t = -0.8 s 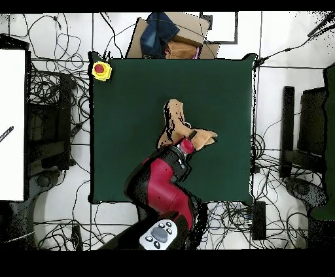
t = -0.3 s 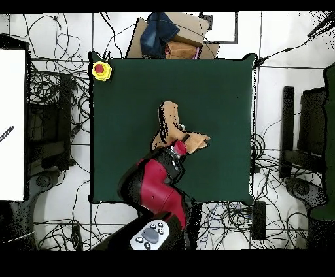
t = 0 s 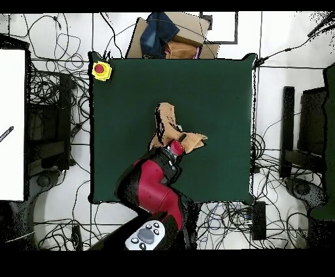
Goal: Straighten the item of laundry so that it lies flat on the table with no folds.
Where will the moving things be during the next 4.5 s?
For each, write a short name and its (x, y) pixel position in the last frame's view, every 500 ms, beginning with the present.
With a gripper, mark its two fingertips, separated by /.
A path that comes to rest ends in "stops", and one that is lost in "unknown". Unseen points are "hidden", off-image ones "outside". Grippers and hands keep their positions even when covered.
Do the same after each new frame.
tan towel: (172, 133) (175, 134) (177, 138) (177, 141) (173, 142) (168, 143) (166, 142) (164, 142) stops
gripper: (182, 136)/(182, 136) (183, 139)/(184, 138) (187, 143)/(187, 143) (190, 147)/(190, 147) (186, 152)/(186, 152) (184, 156)/(184, 156) (181, 156)/(181, 156) (177, 157)/(177, 156) (172, 159)/(172, 159) (171, 159)/(171, 159)

